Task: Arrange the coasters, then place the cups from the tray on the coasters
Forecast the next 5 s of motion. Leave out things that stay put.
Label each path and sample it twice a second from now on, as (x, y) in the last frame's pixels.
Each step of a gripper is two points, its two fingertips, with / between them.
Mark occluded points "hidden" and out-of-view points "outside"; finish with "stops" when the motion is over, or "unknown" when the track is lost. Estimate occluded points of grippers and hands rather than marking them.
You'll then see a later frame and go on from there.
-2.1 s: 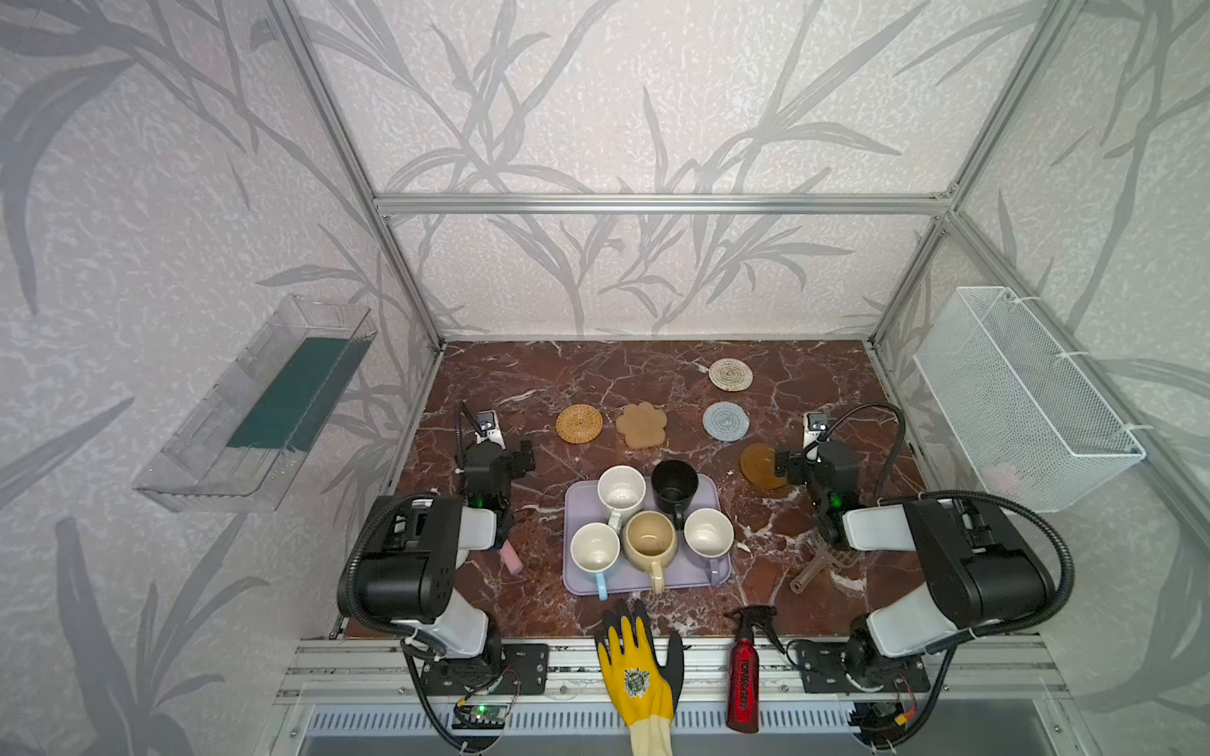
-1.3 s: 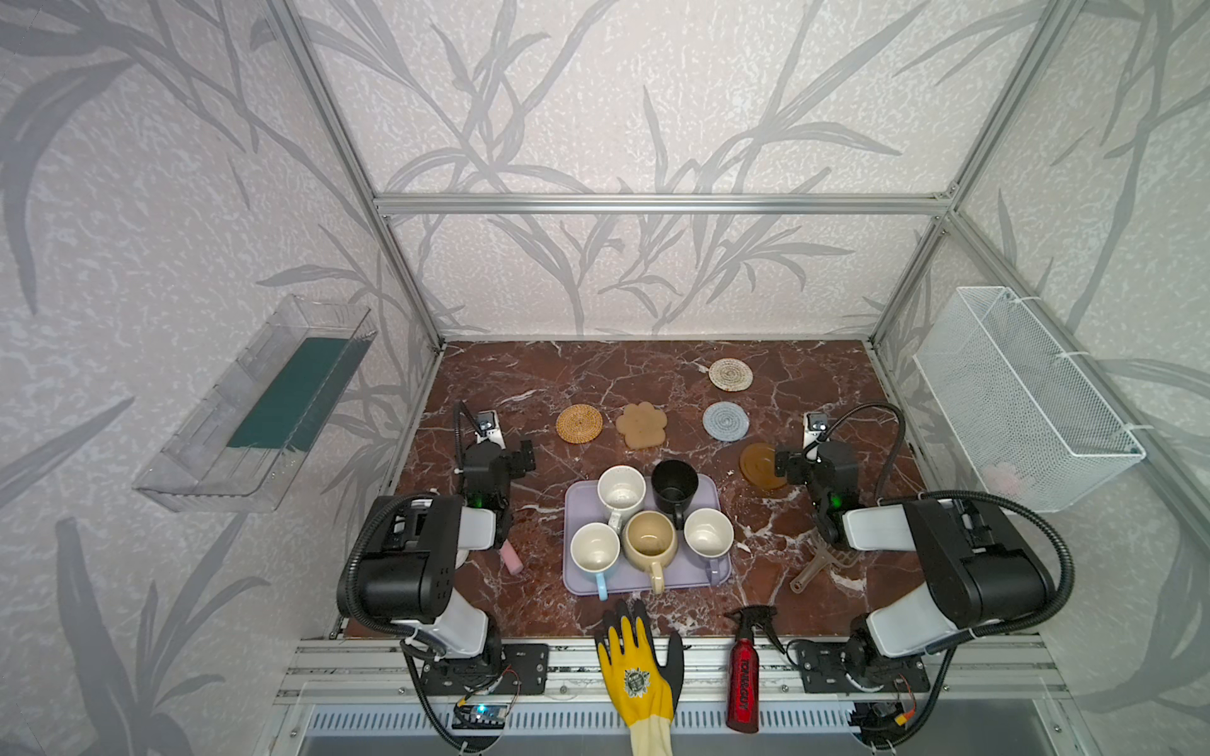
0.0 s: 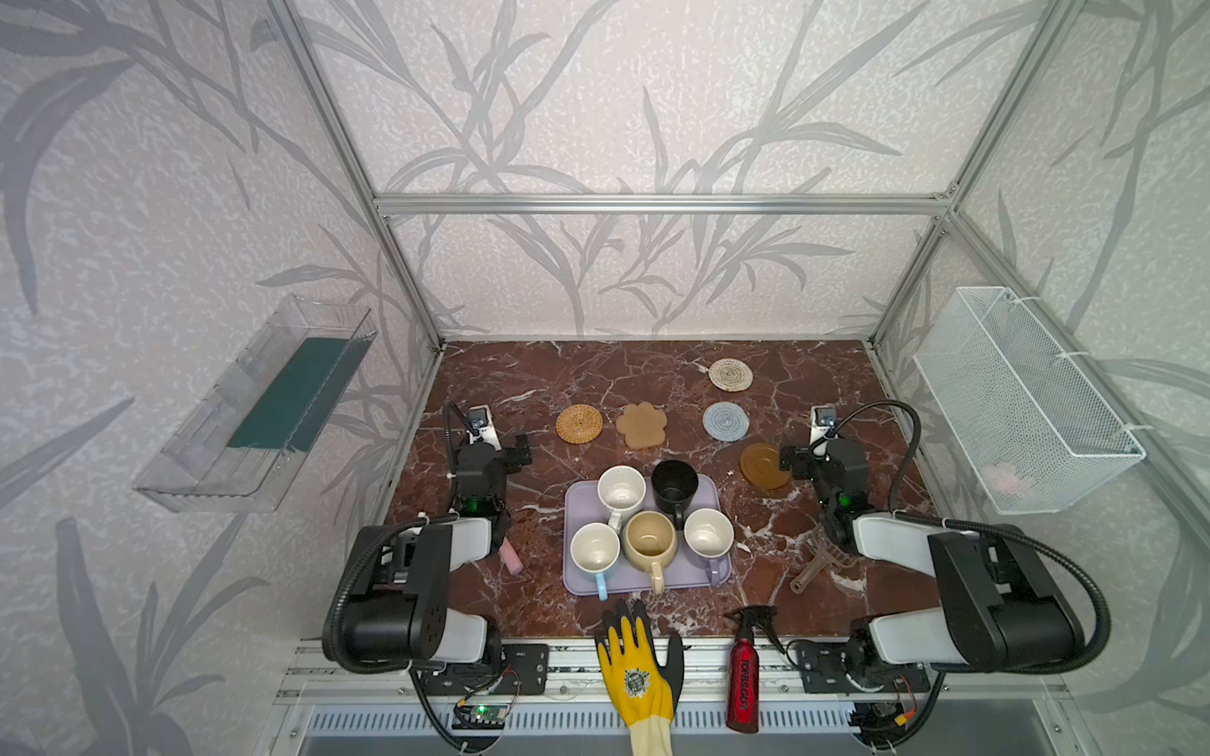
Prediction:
round woven tan coaster: (579, 423) (579, 423) (579, 423) (579, 423) (579, 423) (579, 423) (548, 423) stops
robot's left gripper: (468, 435)/(516, 427) (453, 410)/(504, 395) (495, 396)/(538, 378) (536, 403)/(574, 391) (548, 427)/(577, 420) (553, 431)/(573, 426) (524, 431)/(542, 425) (527, 432)/(546, 426) (528, 405)/(561, 395) (603, 408)/(635, 407) (616, 425)/(641, 427)
robot's right gripper: (785, 436)/(833, 434) (793, 421)/(842, 426) (758, 436)/(801, 442) (701, 419)/(744, 419) (657, 412)/(698, 411) (649, 420)/(689, 419) (654, 432)/(695, 432) (655, 426)/(695, 426) (663, 412)/(705, 413) (691, 408)/(732, 411) (692, 418)/(733, 420)

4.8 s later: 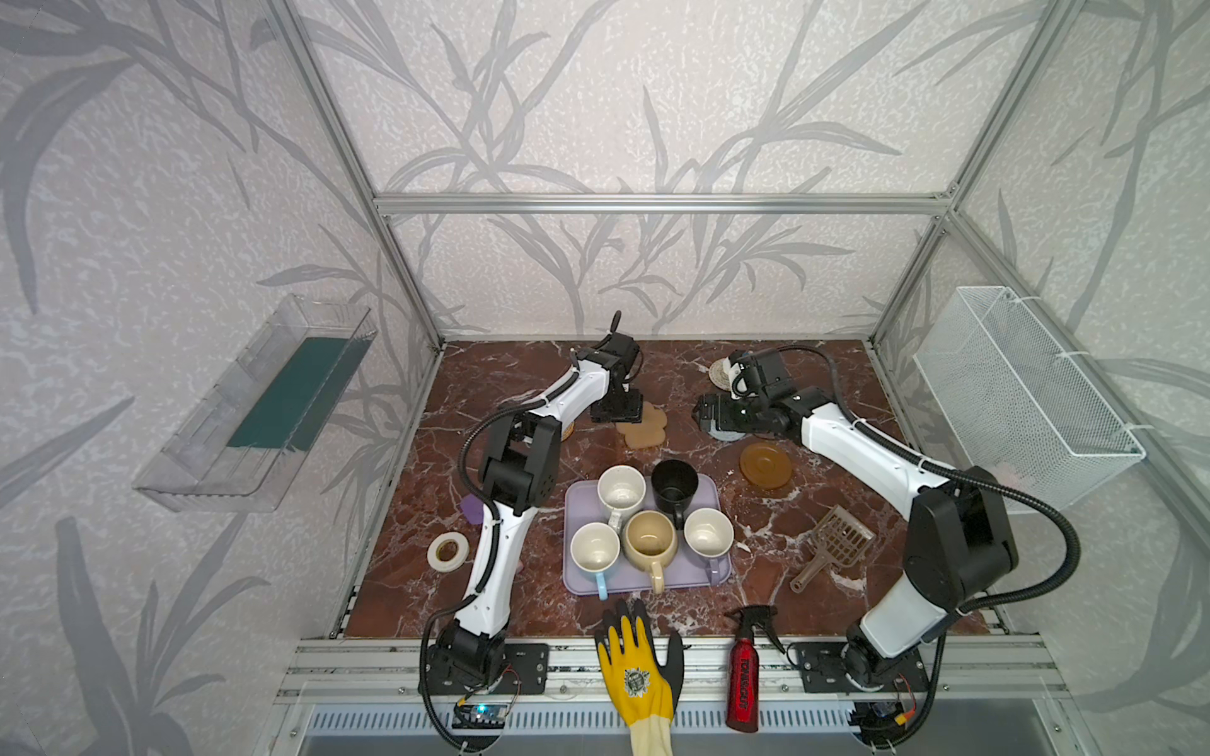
paw-shaped cork coaster: (641, 425) (637, 425) (617, 423) (611, 422) stops
round blue-grey coaster: (726, 420) (726, 420) (726, 420) (726, 420) (726, 420) (726, 420) (724, 420) (693, 421) (675, 420) stops
robot's left gripper: (612, 420)/(639, 420) (615, 424)/(634, 425) (586, 423)/(604, 422) (579, 424)/(601, 422) (577, 384)/(615, 377) (630, 388)/(668, 376) (636, 403)/(672, 393) (633, 397)/(669, 387) (628, 395)/(665, 385) (625, 396)/(661, 385) (631, 388)/(667, 378)
robot's right gripper: (693, 415)/(734, 418) (691, 422)/(732, 424) (691, 424)/(731, 426) (689, 426)/(729, 428) (695, 421)/(735, 421) (718, 406)/(742, 405) (718, 426)/(734, 426) (691, 426)/(704, 423) (667, 424)/(680, 422) (663, 408)/(676, 406) (672, 392)/(710, 387)

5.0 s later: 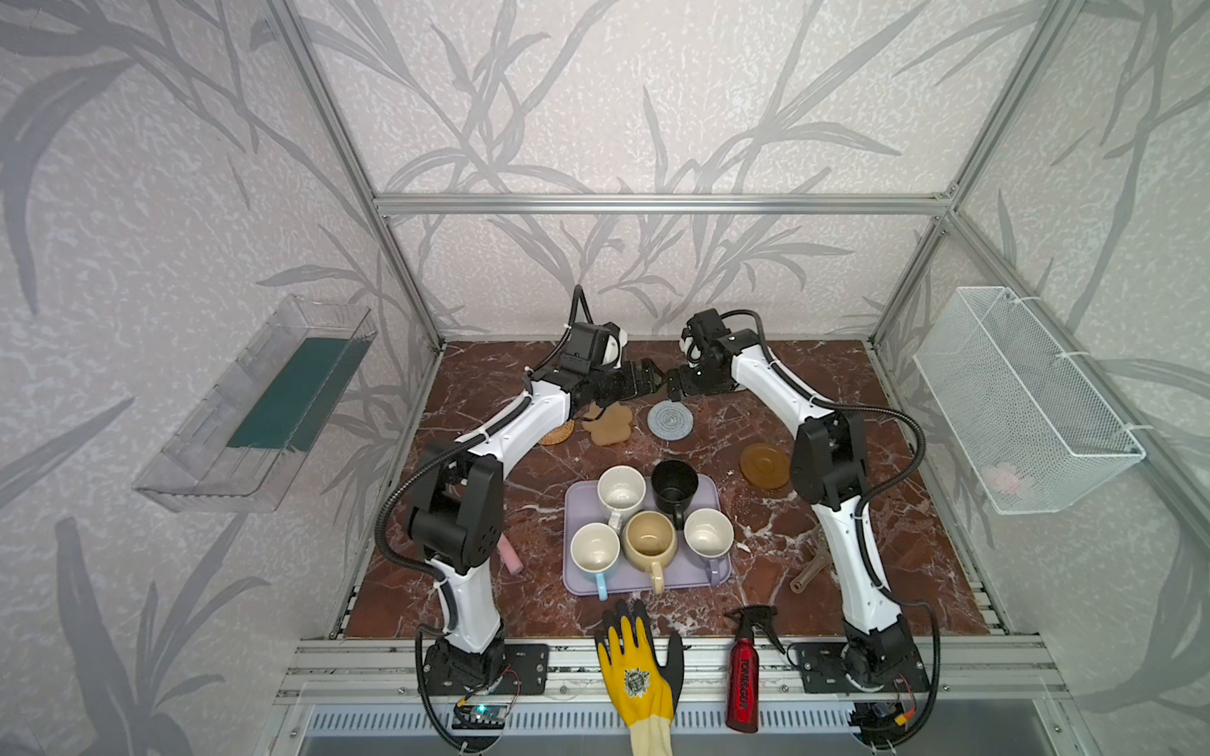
round cream patterned coaster: (730, 374) (730, 374) (730, 374) (729, 380) (721, 404) (719, 417) stops
robot's left gripper: (630, 389)/(666, 379) (636, 383)/(670, 374) (639, 387)/(674, 378) (639, 387)/(673, 379) (637, 393)/(672, 385) (642, 394)/(678, 385) (646, 392)/(682, 384) (643, 388)/(681, 380) (659, 376)/(699, 374) (679, 382)/(719, 386) (689, 396)/(728, 400)
robot's right gripper: (668, 394)/(707, 389) (720, 359)/(740, 361) (715, 369)/(728, 372) (713, 380)/(726, 382) (706, 410)/(719, 412) (706, 423)/(718, 424) (706, 423)/(719, 425) (707, 406)/(722, 408) (728, 417)/(772, 419) (769, 452)/(806, 458) (768, 472)/(794, 475)

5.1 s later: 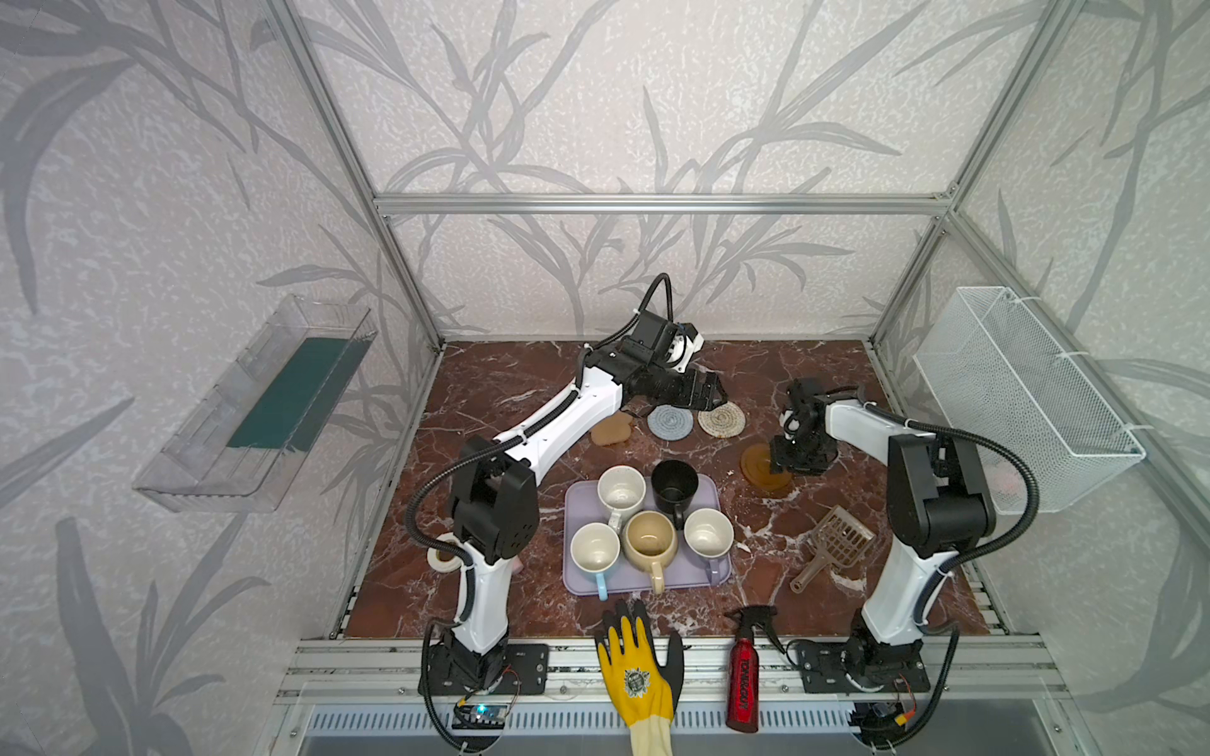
round brown wooden coaster: (768, 467) (783, 455) (781, 437) (778, 432) (776, 428) (775, 427) (775, 427) hidden (775, 427) stops
robot's left gripper: (689, 396)/(728, 400) (688, 397)/(727, 402) (685, 397)/(725, 402) (684, 397)/(724, 402) (684, 396)/(724, 401) (680, 392)/(721, 396) (643, 412)/(687, 416) (608, 454)/(641, 458) (601, 489)/(623, 492) (599, 510)/(618, 513) (604, 514)/(620, 518)
robot's right gripper: (771, 472)/(795, 474) (786, 456)/(807, 458) (785, 437)/(805, 438) (781, 430)/(799, 432) (778, 427)/(798, 429) (775, 412)/(808, 417) (775, 414)/(823, 421) (718, 453)/(758, 448) (709, 477)/(751, 474) (703, 515)/(742, 515) (681, 523)/(722, 519)

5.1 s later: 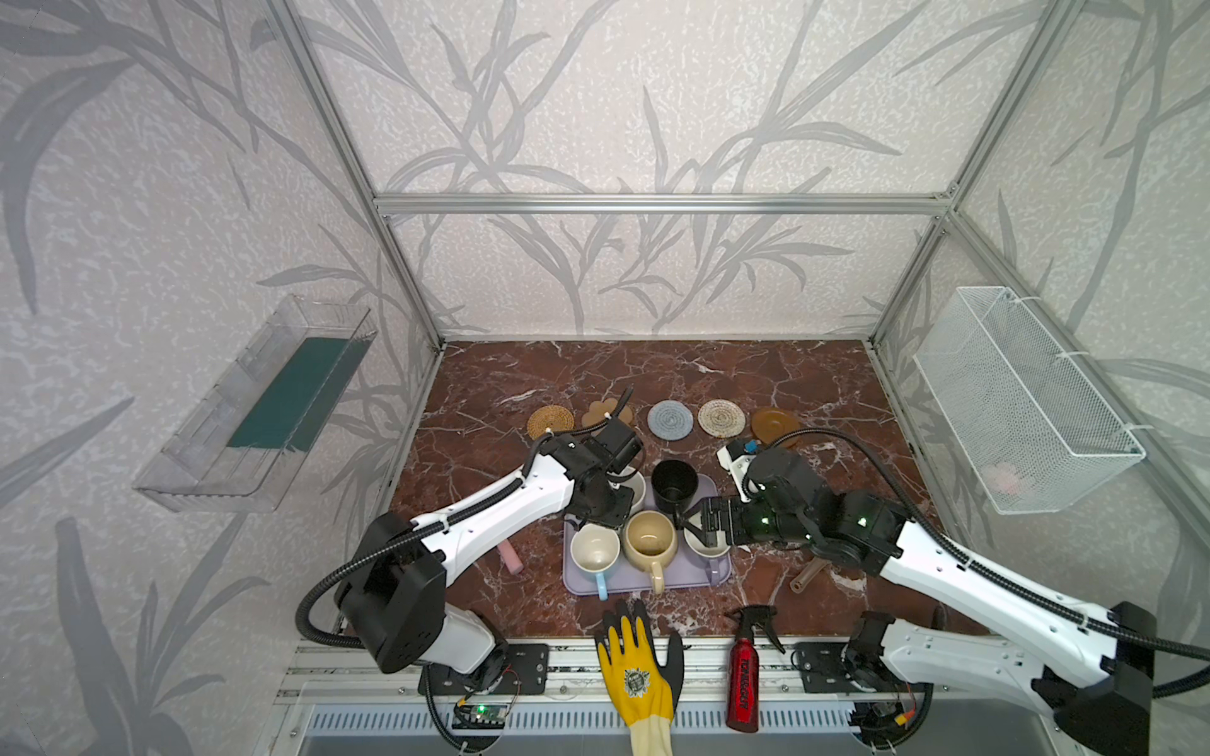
white mug with white handle: (620, 493) (620, 493) hidden hidden hidden hidden hidden hidden (548, 403) stops
robot's left gripper: (604, 516)/(620, 520) (606, 520)/(620, 525) (606, 521)/(619, 525) (610, 521)/(619, 524) (608, 516)/(616, 519) (601, 505)/(610, 507) (589, 473)/(598, 475) (552, 443)/(561, 443) (543, 427)/(552, 427) stops
robot's right gripper: (682, 522)/(723, 518) (679, 524)/(721, 520) (678, 523)/(721, 519) (675, 526)/(718, 521) (671, 523)/(714, 518) (660, 522)/(703, 515) (640, 497)/(682, 487) (610, 466)/(654, 453) (584, 433)/(628, 426) (575, 430)/(617, 426) (574, 422)/(616, 419)

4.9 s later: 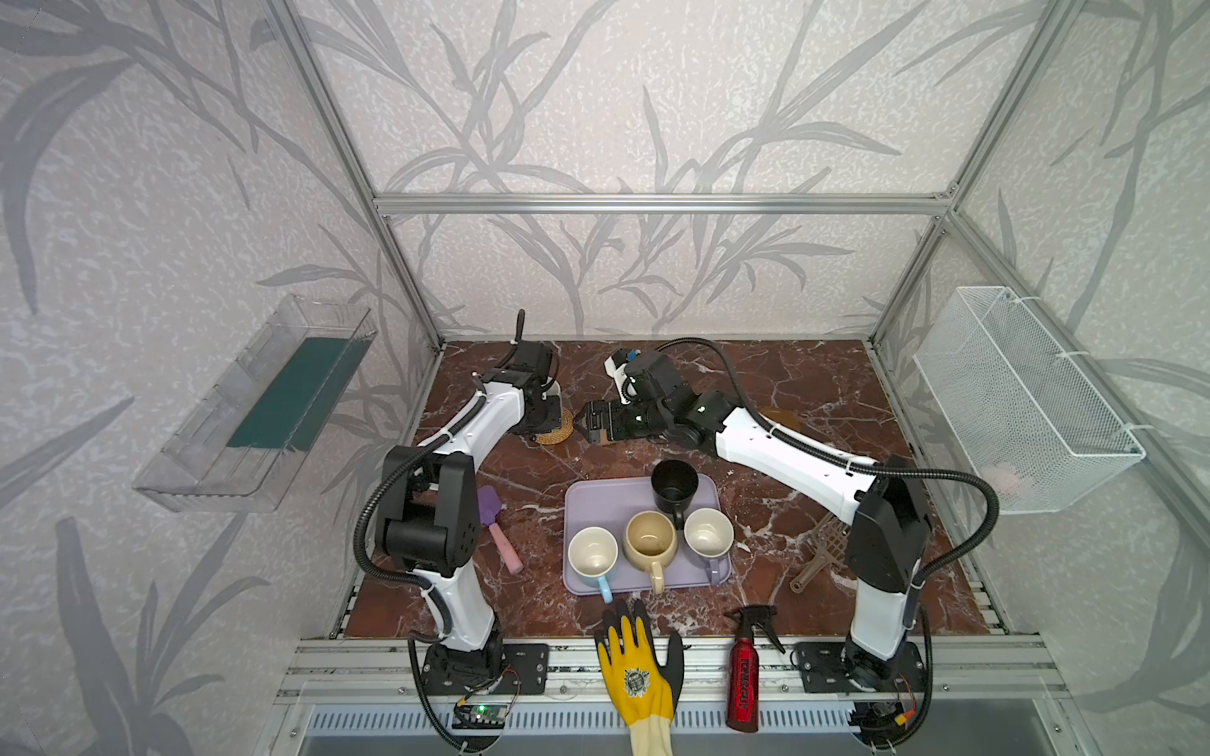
robot's left gripper: (536, 424)/(544, 424) (540, 423)/(548, 422) (541, 427)/(549, 426) (542, 429)/(550, 428) (520, 420)/(561, 415) (528, 427)/(574, 412) (564, 472)/(597, 450) (590, 488)/(622, 467) stops
robot's right gripper: (574, 423)/(615, 420) (574, 423)/(616, 420) (576, 423)/(617, 421) (577, 427)/(618, 425) (581, 430)/(622, 428) (614, 443)/(656, 438) (658, 482)/(701, 472) (673, 498)/(698, 489) (673, 507)/(690, 501) stops

